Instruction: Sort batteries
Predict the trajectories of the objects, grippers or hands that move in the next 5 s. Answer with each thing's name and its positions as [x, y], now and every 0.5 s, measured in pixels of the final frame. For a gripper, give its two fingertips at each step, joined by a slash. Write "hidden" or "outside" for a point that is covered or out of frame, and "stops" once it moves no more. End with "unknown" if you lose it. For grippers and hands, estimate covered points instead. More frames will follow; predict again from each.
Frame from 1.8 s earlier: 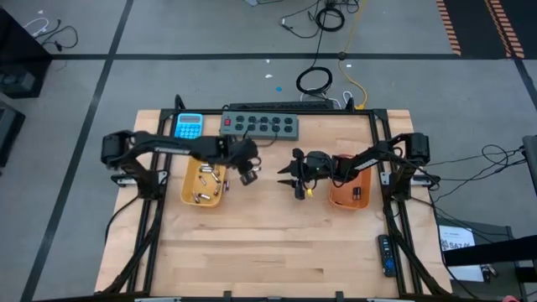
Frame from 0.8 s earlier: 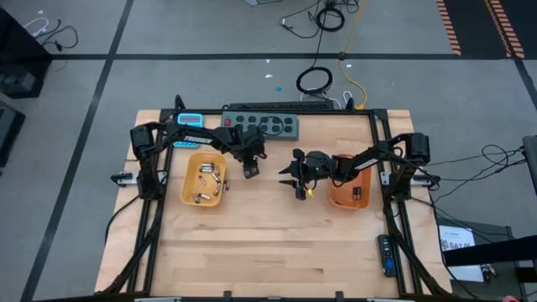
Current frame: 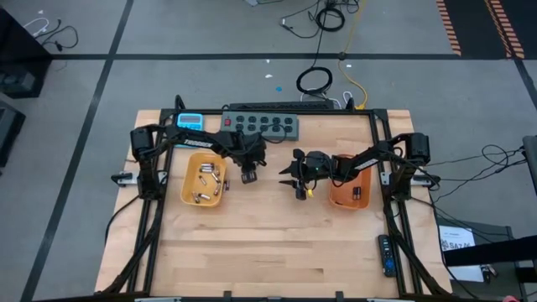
robot's left gripper: [252, 165]/[253, 170] [251, 169]/[251, 170] [223, 191]/[224, 192] [205, 183]/[207, 187] [218, 167]/[220, 175] [238, 176]/[240, 186] [225, 182]/[227, 192] [226, 182]/[224, 193] [231, 181]/[228, 192] [229, 180]/[225, 190] [228, 180]/[225, 186]

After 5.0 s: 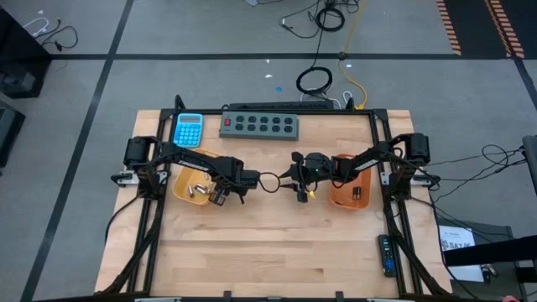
robot's left gripper: [228, 180]/[225, 186] [231, 184]/[230, 185] [236, 179]/[236, 179] [245, 167]/[245, 169] [243, 172]/[243, 175] [242, 171]/[243, 174] [242, 174]/[243, 176] [246, 175]/[246, 177] [254, 182]/[254, 185] stops
robot's right gripper: [279, 185]/[278, 178] [279, 185]/[278, 178] [279, 185]/[278, 177] [273, 159]/[274, 155] [270, 154]/[271, 149] [271, 152]/[272, 148] [272, 163]/[272, 158] [269, 156]/[268, 147] [275, 150]/[273, 142] [275, 148]/[274, 141] [273, 146]/[271, 139]

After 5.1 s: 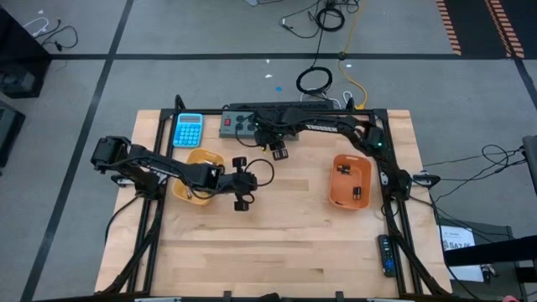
robot's left gripper: [256, 181]/[256, 184] [258, 186]/[258, 188] [257, 186]/[257, 189] [256, 188]/[256, 191] [254, 192]/[254, 195] [250, 201]/[250, 204] [250, 193]/[251, 196] [252, 175]/[253, 185] [261, 169]/[261, 179] [263, 169]/[262, 178] [263, 165]/[262, 174]
robot's right gripper: [272, 146]/[270, 139] [271, 149]/[269, 143] [274, 148]/[273, 143] [277, 155]/[276, 150] [272, 165]/[271, 159] [267, 169]/[267, 163] [266, 167]/[267, 161] [271, 181]/[272, 175] [274, 188]/[276, 182] stops

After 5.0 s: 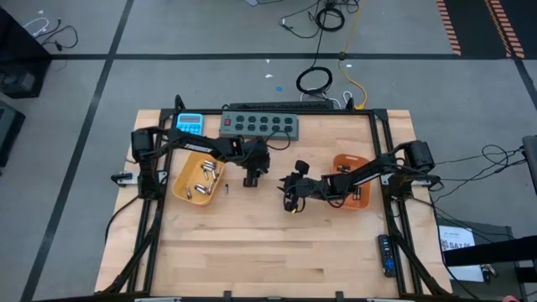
robot's left gripper: [263, 165]/[262, 174] [261, 173]/[260, 174] [257, 173]/[257, 174] [230, 184]/[230, 185] [215, 179]/[215, 180] [208, 175]/[209, 177] [209, 171]/[212, 178] [224, 176]/[226, 185] [225, 191]/[227, 200] [224, 188]/[226, 197] [232, 181]/[232, 191]

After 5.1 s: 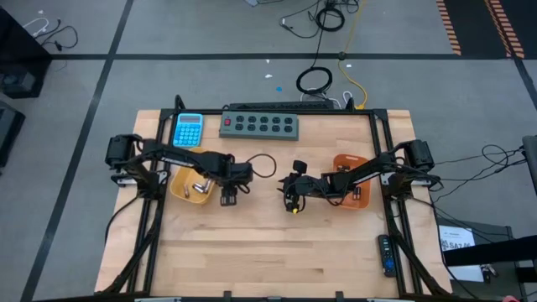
yellow bin: [196, 175] [196, 175] [196, 175] [196, 175] [196, 175] [196, 175] [199, 178] [204, 181] [207, 185] stops
robot's left gripper: [233, 180]/[233, 189] [230, 179]/[234, 187] [230, 186]/[231, 193] [231, 192]/[231, 193] [230, 189]/[230, 191] [208, 181]/[209, 183] [205, 163]/[212, 171] [197, 186]/[203, 193] [220, 196]/[224, 204] [222, 185]/[227, 193] [221, 186]/[225, 195]
robot's right gripper: [277, 188]/[278, 182] [277, 188]/[278, 182] [277, 189]/[278, 183] [277, 189]/[278, 183] [277, 186]/[279, 180] [277, 193]/[278, 186] [278, 186]/[279, 180] [284, 179]/[286, 172] [289, 178]/[290, 172] [328, 181]/[331, 176] [339, 188]/[342, 183]

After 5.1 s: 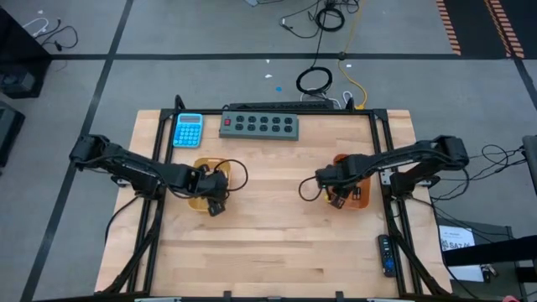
orange bin: [350, 182] [341, 186] [334, 191] stops
robot's left gripper: [220, 187]/[223, 196] [217, 191]/[221, 200] [218, 195]/[221, 204] [220, 191]/[223, 202] [221, 184]/[222, 195] [212, 176]/[213, 188] [211, 174]/[210, 185] [212, 173]/[212, 179] stops
robot's right gripper: [341, 191]/[343, 186] [321, 201]/[323, 196] [317, 202]/[317, 196] [306, 188]/[306, 183] [310, 164]/[310, 163] [330, 146]/[330, 146] [338, 143]/[338, 143] [348, 137]/[348, 137] [357, 122]/[357, 122] [353, 126]/[353, 126] [354, 125]/[354, 125]

